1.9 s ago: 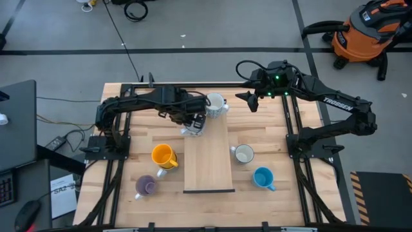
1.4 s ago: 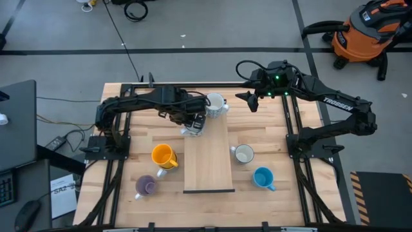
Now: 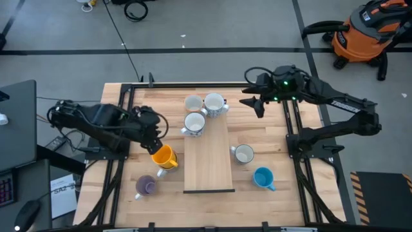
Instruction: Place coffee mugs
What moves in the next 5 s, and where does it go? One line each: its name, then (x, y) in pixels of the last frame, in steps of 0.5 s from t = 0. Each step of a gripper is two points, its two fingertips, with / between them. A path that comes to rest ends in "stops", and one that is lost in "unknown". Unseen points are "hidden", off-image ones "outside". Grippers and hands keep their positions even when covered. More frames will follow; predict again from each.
white patterned mug with dark rim: (243, 154) (243, 154) (243, 154) (243, 154) (243, 154) (243, 154) (243, 154) (243, 154) (243, 153) (250, 149) (257, 145)
robot's left gripper: (158, 128)/(161, 132) (162, 135)/(164, 139) (165, 136)/(167, 140) stops
robot's right gripper: (239, 101)/(242, 92) (247, 124)/(248, 114) (245, 158)/(243, 146) (245, 163)/(247, 152) (241, 165)/(243, 154) (240, 164)/(242, 153) (240, 164)/(242, 154) (241, 163)/(242, 157) (245, 161)/(245, 159) (258, 157)/(258, 155) (263, 152)/(263, 151)

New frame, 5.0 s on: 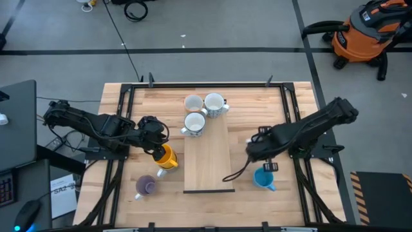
white patterned mug with dark rim: (257, 145) (247, 132) (234, 126) (220, 123) stops
robot's right gripper: (263, 152)/(263, 151) (256, 142)/(256, 140) (237, 131)/(236, 130) (229, 132)/(228, 130) (227, 130)/(226, 129) (227, 132)/(225, 130) (226, 130)/(225, 129) (226, 130)/(225, 128) (226, 132)/(223, 128) (222, 131)/(220, 127) (222, 131)/(219, 127)

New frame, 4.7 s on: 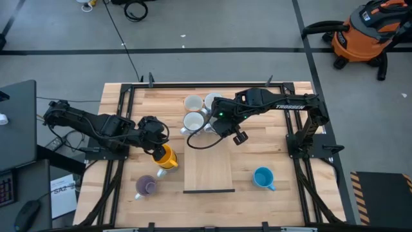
robot's left gripper: (166, 137)/(169, 140) (166, 137)/(169, 140) (167, 137)/(169, 140) (167, 137)/(169, 140) (167, 136)/(169, 140) (157, 138)/(162, 145) (155, 140)/(160, 147) (159, 147)/(163, 154) (160, 149)/(163, 152) (163, 150)/(163, 151) (165, 146)/(166, 147)
robot's right gripper: (222, 131)/(219, 127) (222, 131)/(219, 127) (222, 127)/(219, 122) (237, 135)/(235, 130) (254, 142)/(253, 138) stops

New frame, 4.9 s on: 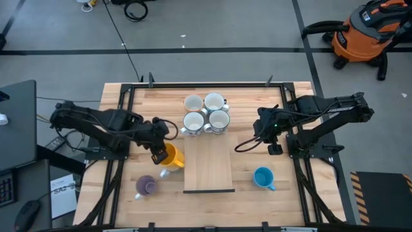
yellow mug: (171, 156) (174, 151) (184, 148) (192, 151) (192, 149) (193, 146) (194, 148) (194, 144) stops
robot's left gripper: (165, 147)/(165, 148) (168, 142)/(169, 143) (177, 139)/(177, 140) (184, 143)/(185, 144) (181, 142)/(182, 143) (183, 141)/(184, 141) (184, 142)/(185, 142) (184, 138)/(185, 139) stops

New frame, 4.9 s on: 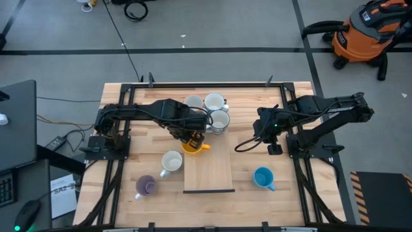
robot's left gripper: (183, 136)/(186, 138) (182, 136)/(187, 139) (176, 137)/(180, 141) (163, 144)/(165, 149) (155, 145)/(157, 150) (159, 147)/(160, 151) stops
robot's right gripper: (255, 141)/(254, 137) (255, 141)/(254, 137) (255, 141)/(254, 137) (255, 142)/(254, 137) (260, 154)/(260, 150) (266, 164)/(267, 160) (268, 170)/(269, 166) (265, 168)/(266, 164) (262, 171)/(263, 167) (261, 171)/(262, 169) (258, 173)/(258, 172)

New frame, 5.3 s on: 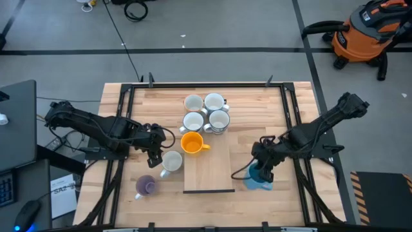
blue mug: (258, 177) (244, 146) (234, 143) (227, 143) (225, 145) (224, 146) stops
robot's right gripper: (255, 169)/(255, 167) (245, 136)/(246, 135) (234, 125)/(234, 123) (226, 133)/(227, 132) (224, 136)/(224, 134) (223, 136)/(223, 133) stops

